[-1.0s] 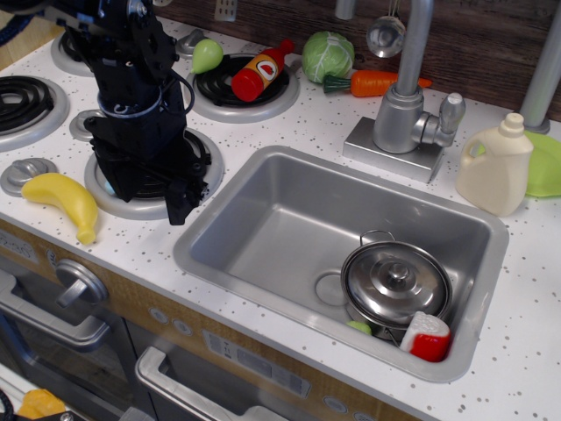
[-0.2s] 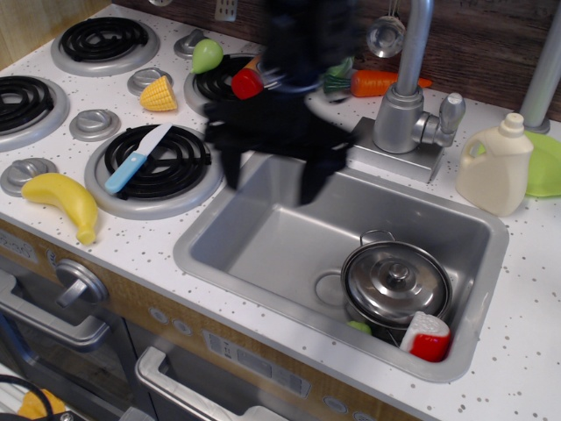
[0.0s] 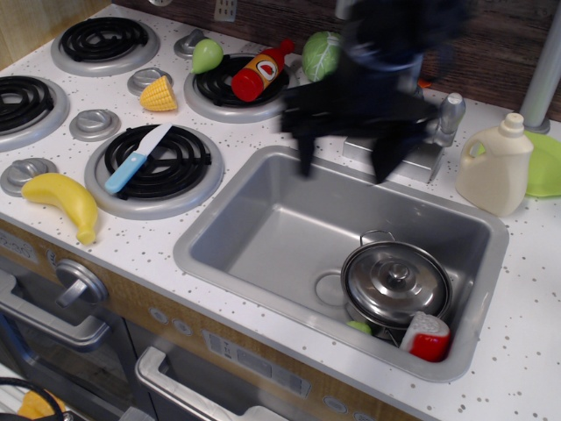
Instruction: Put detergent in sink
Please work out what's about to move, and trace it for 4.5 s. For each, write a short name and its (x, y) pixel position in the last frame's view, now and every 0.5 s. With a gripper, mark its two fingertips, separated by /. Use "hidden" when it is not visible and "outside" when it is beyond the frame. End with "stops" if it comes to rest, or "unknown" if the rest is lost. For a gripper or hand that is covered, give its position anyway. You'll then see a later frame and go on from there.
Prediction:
cream detergent bottle: (494, 168) (494, 168) (494, 168) (494, 168) (494, 168) (494, 168) (466, 163) (392, 163) (311, 220) (288, 254)
black robot gripper: (305, 176)/(381, 182) (433, 142)/(504, 137) (516, 117)/(559, 110) (502, 119)/(558, 107) (468, 150)/(529, 133) (475, 157)/(525, 139) (455, 162)/(498, 146) (378, 150)/(420, 137) (293, 205)/(334, 202) (270, 239)/(308, 237)

